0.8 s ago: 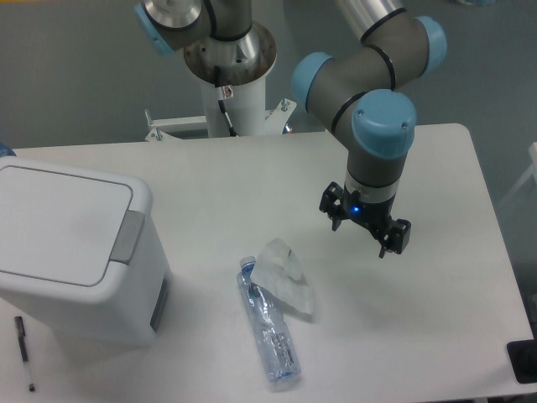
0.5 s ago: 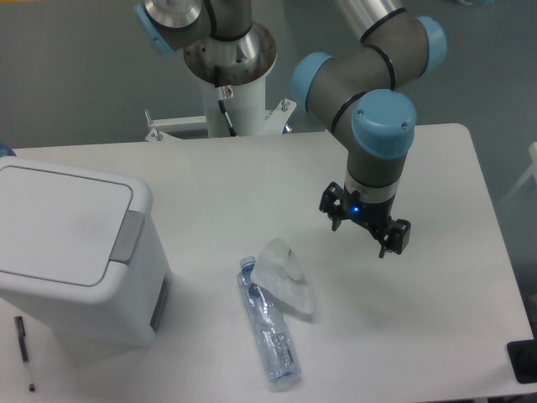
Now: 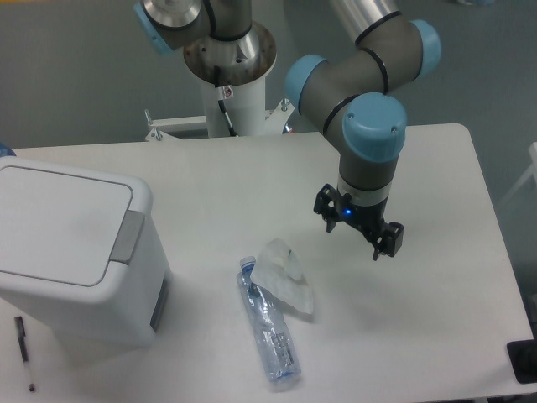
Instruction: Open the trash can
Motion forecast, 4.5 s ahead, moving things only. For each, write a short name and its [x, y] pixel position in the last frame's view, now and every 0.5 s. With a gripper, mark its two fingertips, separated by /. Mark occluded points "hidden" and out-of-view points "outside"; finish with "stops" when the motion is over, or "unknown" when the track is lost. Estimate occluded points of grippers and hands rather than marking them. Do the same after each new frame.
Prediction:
white trash can lid: [59, 224] [59, 224] [59, 224] [59, 224] [59, 224] [59, 224] [54, 221] [32, 205] [11, 190] [3, 185]
gripper: [375, 256]/[333, 230] [370, 252]/[327, 230] [351, 268]/[298, 253] [303, 272]/[241, 257] [234, 270]/[170, 250] [208, 256]/[145, 236] [199, 259]/[137, 238] [195, 269]/[134, 248] [195, 269]/[134, 248] [243, 268]/[179, 250]

